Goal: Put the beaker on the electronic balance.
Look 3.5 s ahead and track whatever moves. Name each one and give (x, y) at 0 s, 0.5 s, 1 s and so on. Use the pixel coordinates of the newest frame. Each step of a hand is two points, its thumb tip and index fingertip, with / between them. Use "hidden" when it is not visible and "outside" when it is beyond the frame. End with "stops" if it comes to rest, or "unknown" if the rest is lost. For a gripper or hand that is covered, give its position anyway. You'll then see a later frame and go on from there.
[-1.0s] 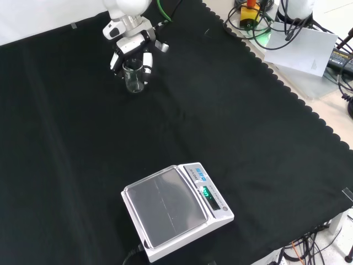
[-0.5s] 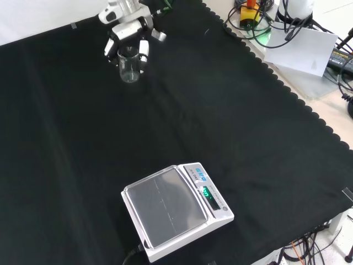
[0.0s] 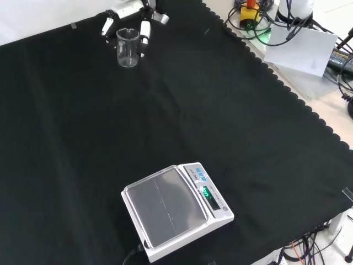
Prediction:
clear glass beaker: (127, 48) (150, 56) (201, 83) (247, 116) (198, 141) (155, 165) (155, 179) (166, 183)
white robot hand: (141, 54)/(116, 45) (167, 63)/(138, 54) (222, 85)/(188, 80) (270, 115)/(239, 115) (222, 142)/(186, 143) (177, 167)/(140, 168) (176, 180)/(142, 185) (187, 183)/(156, 190)

